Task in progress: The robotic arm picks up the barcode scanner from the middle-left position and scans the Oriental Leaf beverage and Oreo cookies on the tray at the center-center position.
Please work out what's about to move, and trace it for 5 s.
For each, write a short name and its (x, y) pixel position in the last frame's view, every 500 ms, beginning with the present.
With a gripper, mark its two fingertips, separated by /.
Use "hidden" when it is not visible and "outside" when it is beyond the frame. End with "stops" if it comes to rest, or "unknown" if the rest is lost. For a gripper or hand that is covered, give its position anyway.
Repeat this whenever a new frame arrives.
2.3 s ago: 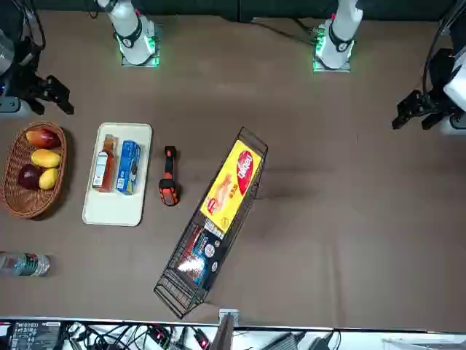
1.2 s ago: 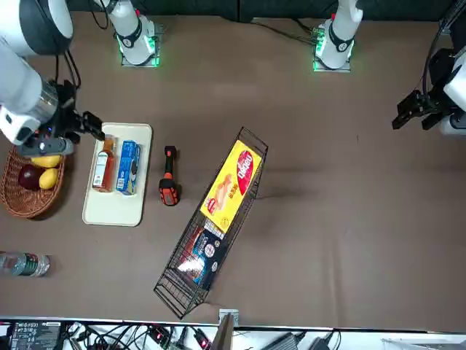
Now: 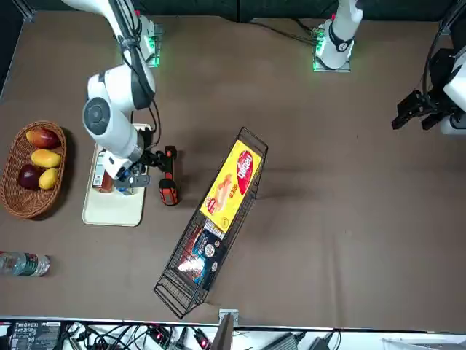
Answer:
red and black barcode scanner: (169, 178) (169, 178) (169, 178) (169, 178) (161, 174) (154, 170) (143, 165) (120, 158) (115, 161) stops
left gripper: (167, 169)/(147, 172) (170, 169)/(153, 172) (173, 170)/(158, 172) (175, 170)/(164, 171) (168, 166)/(156, 168) (161, 163)/(149, 164) (149, 157)/(138, 159) (126, 149)/(115, 152) (121, 153)/(110, 155) stops

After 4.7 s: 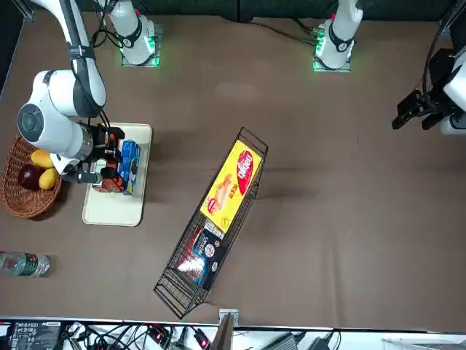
red and black barcode scanner: (113, 162) (114, 162) (114, 162) (111, 162) (111, 162) (112, 160) (114, 159) (112, 159) (103, 158) (91, 157) (85, 157)
left gripper: (119, 155)/(108, 157) (120, 156)/(109, 158) (120, 156)/(109, 158) (118, 156)/(107, 158) (118, 156)/(107, 158) (119, 155)/(108, 157) (120, 152)/(109, 155) (119, 154)/(108, 156) (110, 153)/(99, 155) (100, 152)/(88, 155) (93, 152)/(81, 155)

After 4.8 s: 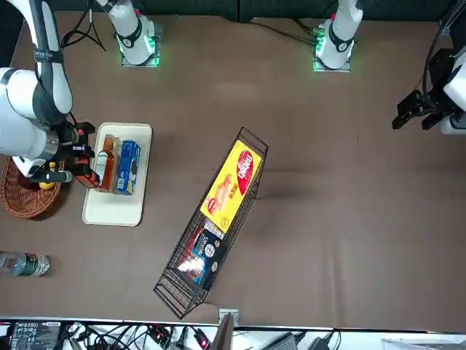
red and black barcode scanner: (85, 157) (85, 157) (84, 157) (84, 157) (84, 156) (84, 156) (90, 159) (98, 164) (113, 167) (130, 170) (141, 171)
left gripper: (93, 152)/(82, 155) (93, 152)/(81, 155) (92, 152)/(81, 155) (92, 152)/(81, 155) (92, 152)/(80, 154) (92, 152)/(80, 154) (97, 154)/(85, 157) (105, 158)/(94, 161) (120, 160)/(109, 162) (136, 162)/(125, 165) (147, 165)/(136, 168)

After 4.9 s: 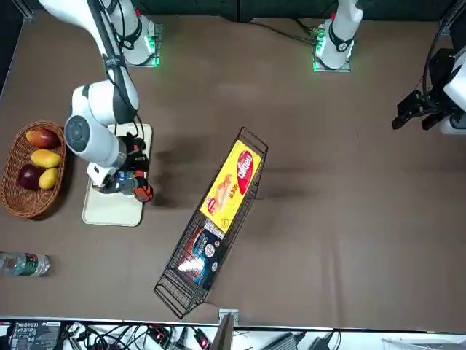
red and black barcode scanner: (141, 171) (144, 172) (149, 175) (155, 178) stops
left gripper: (146, 165)/(135, 168) (149, 165)/(139, 168) (155, 168)/(144, 171) (161, 171)/(150, 173) (163, 172)/(152, 174) (164, 171)/(152, 173) (165, 171)/(151, 173) (167, 171)/(147, 174) (161, 171)/(140, 174) (133, 166)/(111, 170) (112, 160)/(86, 163)

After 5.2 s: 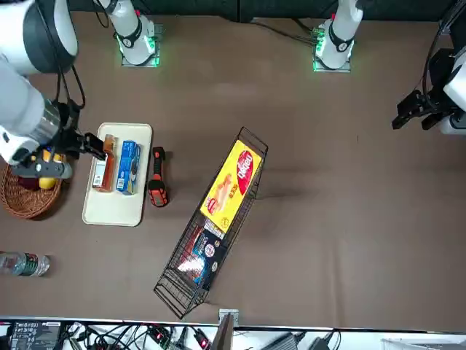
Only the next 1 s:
left gripper: (104, 157)/(77, 158) (90, 139)/(59, 137) (76, 126)/(45, 122)

